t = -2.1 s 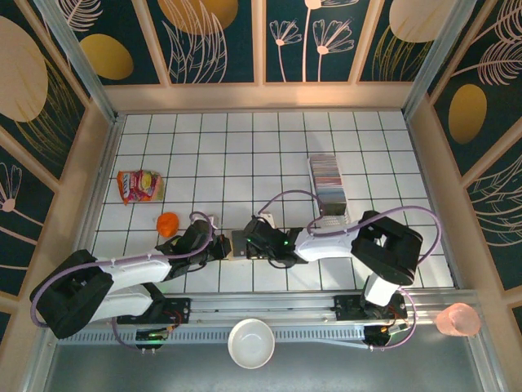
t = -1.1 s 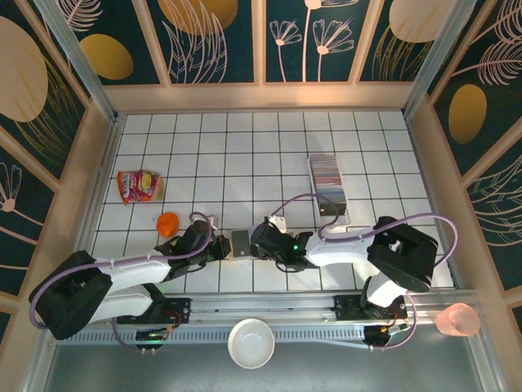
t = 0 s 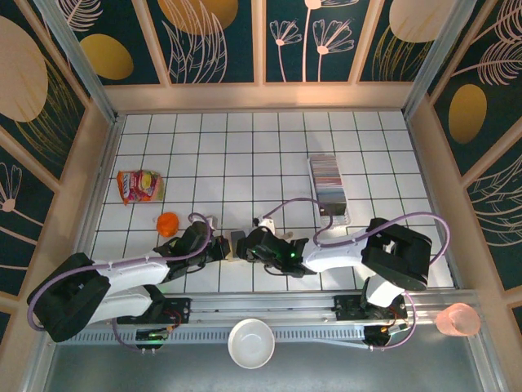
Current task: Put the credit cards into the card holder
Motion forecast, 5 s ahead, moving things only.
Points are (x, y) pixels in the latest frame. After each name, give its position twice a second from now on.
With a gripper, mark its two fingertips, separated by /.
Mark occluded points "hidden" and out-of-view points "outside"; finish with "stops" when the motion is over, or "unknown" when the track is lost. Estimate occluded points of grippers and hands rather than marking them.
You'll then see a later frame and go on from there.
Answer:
robot's left gripper: (228, 246)/(228, 246) (226, 247)/(226, 247) (226, 247)/(226, 247) (226, 247)/(226, 247) (226, 247)/(226, 247) (226, 247)/(226, 247) (225, 247)/(225, 247) (223, 247)/(223, 247) (217, 246)/(218, 246) (205, 243)/(209, 241) (211, 242)/(223, 238)
robot's right gripper: (241, 245)/(250, 246) (236, 244)/(247, 244) (227, 240)/(242, 239) (251, 232)/(267, 234) (256, 241)/(269, 243) (243, 240)/(257, 243) (233, 241)/(245, 244) (227, 238)/(240, 240) (218, 239)/(230, 240) (193, 215)/(205, 213) (297, 181)/(313, 154)

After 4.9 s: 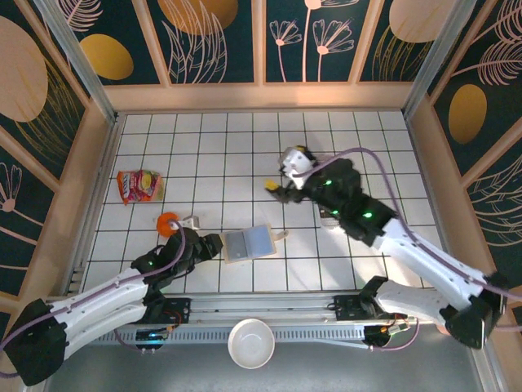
robot's left gripper: (209, 243)/(219, 239) (217, 242)/(230, 239) (223, 246)/(234, 244) (225, 246)/(236, 244) (226, 246)/(236, 244) (226, 246)/(236, 244) (226, 246)/(235, 245) stops
robot's right gripper: (266, 179)/(285, 155) (334, 205)/(334, 175) (337, 210)/(332, 182) (330, 213)/(325, 186) (329, 208)/(325, 188) (332, 211)/(327, 188) (331, 213)/(325, 187) (330, 207)/(326, 193) (330, 206)/(328, 197) (330, 205)/(329, 199) (331, 204)/(330, 201)

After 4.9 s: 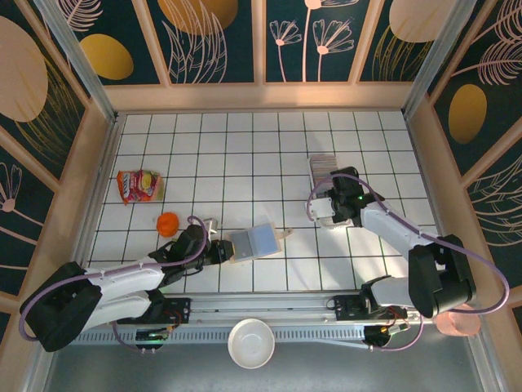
black credit card: hidden hidden (318, 200) (287, 214) (260, 234) stops
robot's left gripper: (227, 248)/(233, 247) (227, 248)/(233, 247) (222, 243)/(229, 242) (224, 239)/(230, 237) (231, 246)/(235, 244) stops
robot's right gripper: (331, 204)/(330, 200) (333, 208)/(333, 208) (320, 202)/(320, 202) (287, 191)/(287, 191) (263, 234)/(263, 234) (262, 234)/(262, 234) (260, 233)/(260, 233) (261, 234)/(261, 234) (266, 236)/(266, 236) stops

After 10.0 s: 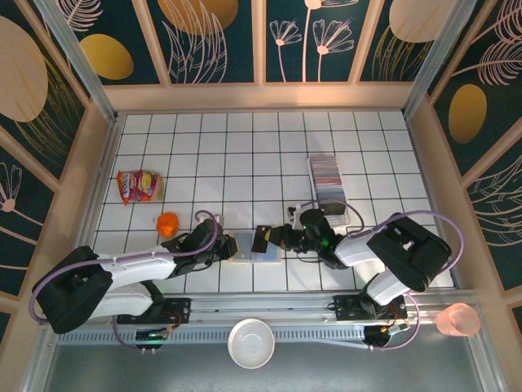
black credit card: (261, 239) (259, 241) (257, 243) (254, 246) (248, 246) (244, 246) (242, 246) (242, 247) stops
robot's left gripper: (233, 246)/(235, 246) (233, 246)/(235, 246) (233, 246)/(235, 246) (233, 246)/(235, 246) (233, 246)/(235, 246) (232, 246)/(234, 246) (231, 247)/(233, 247) (230, 249)/(232, 248) (230, 248)/(232, 248) (225, 246)/(234, 244) (218, 246)/(235, 242)
robot's right gripper: (267, 236)/(267, 236) (265, 238)/(265, 238) (264, 244)/(264, 244) (260, 243)/(260, 243) (254, 243)/(254, 243) (248, 242)/(250, 243) (252, 239)/(258, 239) (252, 241)/(252, 241) (250, 242)/(250, 242) (245, 230)/(245, 230) (292, 221)/(300, 222)

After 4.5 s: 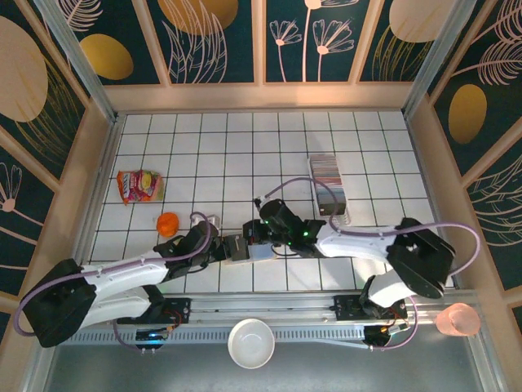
beige card holder with clear sleeves: (250, 246) (250, 246) (250, 246) (256, 245) (264, 243) stops
black credit card: (238, 247) (238, 247) (239, 247) (246, 246) (254, 244) hidden hidden hidden hidden hidden hidden
robot's left gripper: (225, 246)/(234, 245) (218, 246)/(235, 242) (221, 249)/(236, 246) (230, 248)/(243, 245) (252, 234)/(262, 232) (271, 235)/(279, 233) (281, 233)/(286, 232) (278, 228)/(281, 227) (237, 213)/(237, 213) (238, 243)/(238, 243) (257, 236)/(257, 236)
robot's right gripper: (244, 230)/(244, 230) (292, 221)/(300, 222) (288, 234)/(297, 235) (290, 237)/(291, 237) (290, 238)/(290, 238) (291, 239)/(291, 239) (292, 235)/(292, 235) (290, 236)/(290, 236) (290, 238)/(290, 238) (288, 236)/(289, 236) (286, 235)/(291, 235)

